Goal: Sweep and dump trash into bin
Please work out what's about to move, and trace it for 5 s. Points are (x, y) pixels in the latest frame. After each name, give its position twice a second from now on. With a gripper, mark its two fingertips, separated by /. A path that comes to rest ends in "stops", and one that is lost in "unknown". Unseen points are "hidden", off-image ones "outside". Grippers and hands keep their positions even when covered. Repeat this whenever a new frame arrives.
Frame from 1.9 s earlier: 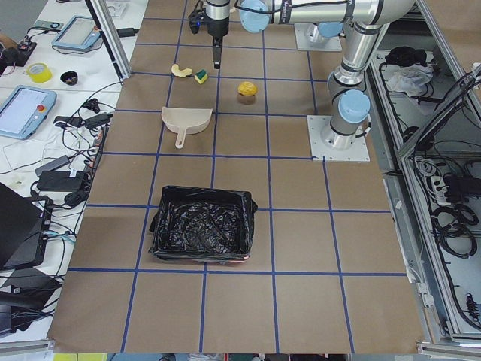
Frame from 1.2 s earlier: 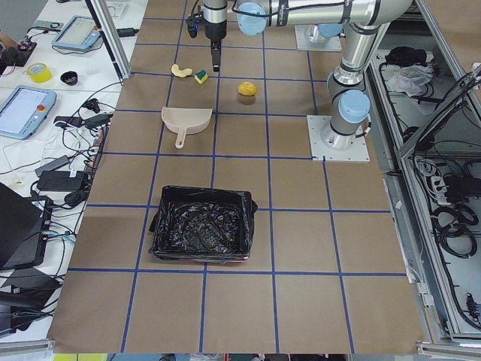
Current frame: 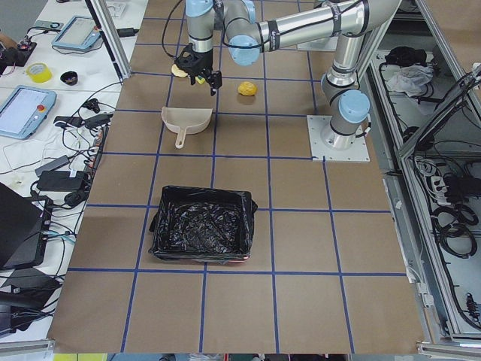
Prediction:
beige dustpan: (186, 124) (186, 124) (186, 124) (186, 124) (186, 124) (186, 124) (186, 124) (186, 123) (186, 122) (186, 121) (185, 112)
robot's left gripper: (212, 95)/(193, 86) (206, 107)/(185, 101) (195, 117)/(174, 115) (185, 131)/(164, 129) (187, 134)/(167, 132) (189, 137)/(170, 136) (190, 141)/(171, 140) (189, 143)/(176, 142) (185, 141)/(177, 140) (184, 140)/(177, 141) (180, 129)/(172, 129)
robot's right gripper: outside outside outside outside outside (227, 4)/outside (227, 11)/(226, 2) (227, 17)/(226, 8) (227, 18)/(226, 9) (227, 18)/(227, 13) (227, 17)/(227, 14)

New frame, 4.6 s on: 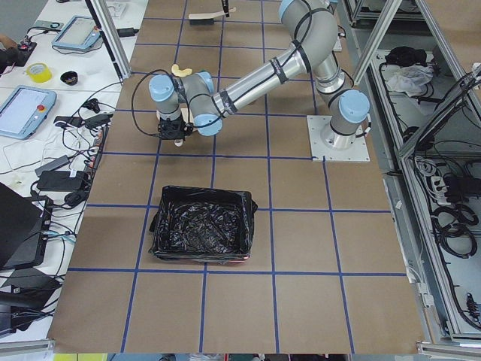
beige dustpan: (186, 120) (185, 111) (184, 102) (188, 100) (189, 97) (188, 92) (187, 87) (187, 83) (186, 80) stops
beige hand brush with black bristles: (210, 17) (206, 16) (203, 15) (200, 25) hidden hidden hidden hidden hidden hidden (195, 49)
robot's left gripper: (184, 139)/(176, 140) (180, 128)/(172, 128) (179, 120)/(172, 119) (182, 119)/(175, 118) (183, 114)/(176, 114) (183, 109)/(176, 109) (184, 105)/(177, 105) (183, 98)/(176, 98) stops
robot's right gripper: (227, 18)/(227, 13) (227, 16)/(226, 14) (222, 16)/(222, 13) (216, 27)/(216, 23) (213, 44)/(213, 40) (215, 63)/(216, 59) (224, 76)/(225, 72) (227, 82)/(229, 79) (227, 79)/(228, 75) (221, 63)/(222, 59) (211, 51)/(211, 47)

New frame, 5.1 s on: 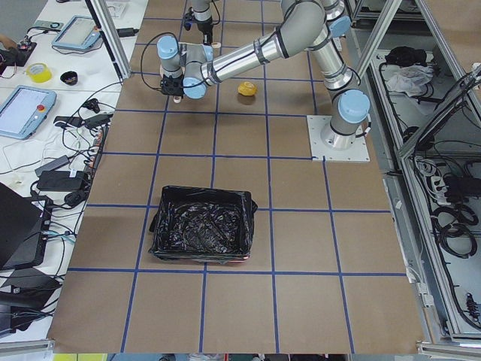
beige dustpan: (183, 79) (182, 84) (182, 87) (183, 88) (183, 89) (183, 87) stops
beige hand brush with black bristles: (195, 49) hidden hidden hidden (206, 69) hidden hidden hidden hidden hidden hidden
robot's left gripper: (182, 98)/(175, 97) (181, 104)/(174, 103) (180, 107)/(173, 107) (184, 103)/(177, 102) (185, 106)/(177, 106) (185, 101)/(178, 100) (184, 98)/(177, 97) (184, 98)/(177, 98) (184, 99)/(177, 98) stops
robot's right gripper: (210, 51)/(211, 48) (215, 61)/(216, 57) (217, 65)/(218, 62) (219, 70)/(221, 67) (221, 74)/(222, 71) (222, 77)/(223, 74) (219, 64)/(220, 61) (216, 58)/(217, 55) (219, 63)/(219, 60) (216, 60)/(216, 56) (216, 59)/(216, 55)

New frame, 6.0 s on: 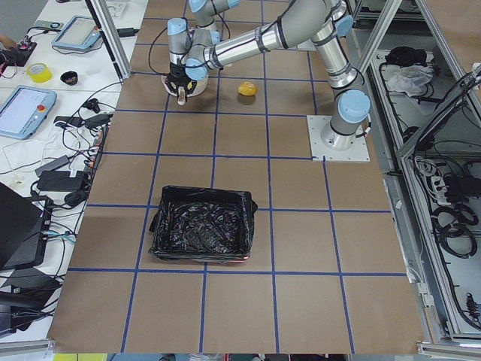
beige dustpan: (185, 83) (185, 82) (185, 81) (180, 81) (189, 84) (199, 86) (209, 88) (225, 97) (238, 106) (243, 110) (244, 110)
beige hand brush with black bristles: hidden hidden (207, 45) (211, 39) (219, 38) (227, 38) (235, 38) (241, 42) (248, 47) (258, 52) (263, 58)
yellow and green sponge: (189, 85) hidden hidden hidden hidden hidden (221, 90) (234, 99) (247, 107) (251, 111) (253, 110)
robot's left gripper: (186, 102)/(179, 101) (186, 102)/(179, 101) (186, 100)/(179, 99) (182, 104)/(175, 104) (184, 105)/(177, 105) (196, 105)/(189, 105) (212, 111)/(204, 111) (225, 119)/(217, 118) (242, 125)/(235, 125) (249, 129)/(242, 129) (249, 126)/(242, 127)
robot's right gripper: (221, 70)/(222, 67) (223, 67)/(224, 64) (227, 49)/(227, 46) (232, 44)/(232, 41) (240, 44)/(240, 41) (243, 43)/(244, 40) (251, 42)/(252, 38) (257, 48)/(258, 44) (266, 49)/(266, 46) (279, 55)/(279, 52) (283, 66)/(284, 62)

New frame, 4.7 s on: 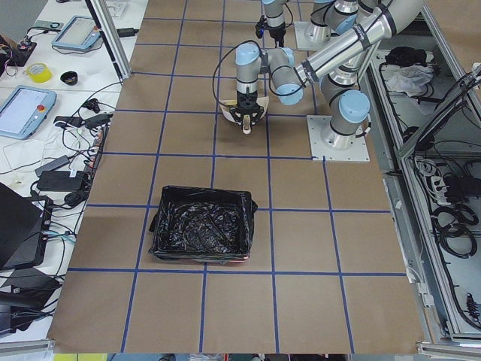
beige dustpan: (245, 111) (244, 108) (243, 105) (242, 103) (241, 101) (240, 99) (239, 97) (237, 93) (231, 95) (224, 100) (217, 108)
beige hand brush with black bristles: (262, 54) (263, 61) (264, 68) hidden hidden hidden hidden (257, 54) (241, 41) (222, 24) (208, 13)
yellow and green sponge: (253, 112) (253, 109) (252, 107) (251, 104) (250, 103) (249, 101) (248, 100) hidden hidden hidden (222, 110)
pale yellow curved scrap: (234, 107) (233, 104) (233, 102) hidden hidden hidden hidden (226, 85) hidden hidden hidden
orange-yellow lump: hidden hidden hidden hidden hidden hidden hidden (244, 87) (239, 91) (232, 96) (226, 104)
robot's left gripper: (250, 129)/(242, 129) (248, 124)/(241, 124) (248, 121)/(241, 121) (248, 122)/(241, 122) (249, 121)/(241, 121) (247, 117)/(240, 117) (243, 115)/(237, 115) (241, 115)/(234, 115) (233, 112)/(226, 112) (226, 119)/(218, 119) (215, 135)/(207, 134)
robot's right gripper: (281, 59)/(282, 55) (283, 70)/(284, 66) (283, 74)/(284, 71) (284, 79)/(285, 76) (282, 86)/(283, 83) (281, 92)/(282, 88) (279, 80)/(280, 77) (276, 60)/(276, 56) (257, 42)/(258, 39) (233, 22)/(234, 19) (224, 14)/(224, 11)

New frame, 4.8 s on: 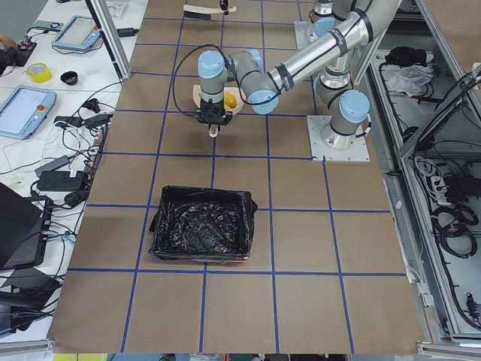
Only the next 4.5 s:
beige dustpan: (219, 103) (212, 119) (205, 134) (199, 156) (193, 183) (192, 210) (203, 233) (201, 242) (197, 241) (193, 235)
yellow and green sponge: (225, 106) (217, 121) (209, 135) (202, 156) (196, 182) (195, 209) (206, 232) (206, 234) (204, 223) hidden
orange-yellow lump: (228, 99) (220, 114) (213, 128) (207, 148) (201, 174) (201, 200) (212, 223) (211, 224) (212, 215) (216, 216)
robot's left gripper: (219, 130)/(211, 129) (212, 154)/(204, 153) (206, 169)/(197, 168) (187, 185)/(176, 184) (177, 217)/(166, 216) (184, 246)/(173, 244) (193, 275)/(181, 272) (190, 286)/(178, 284) (183, 266)/(171, 265) (177, 253)/(165, 252)

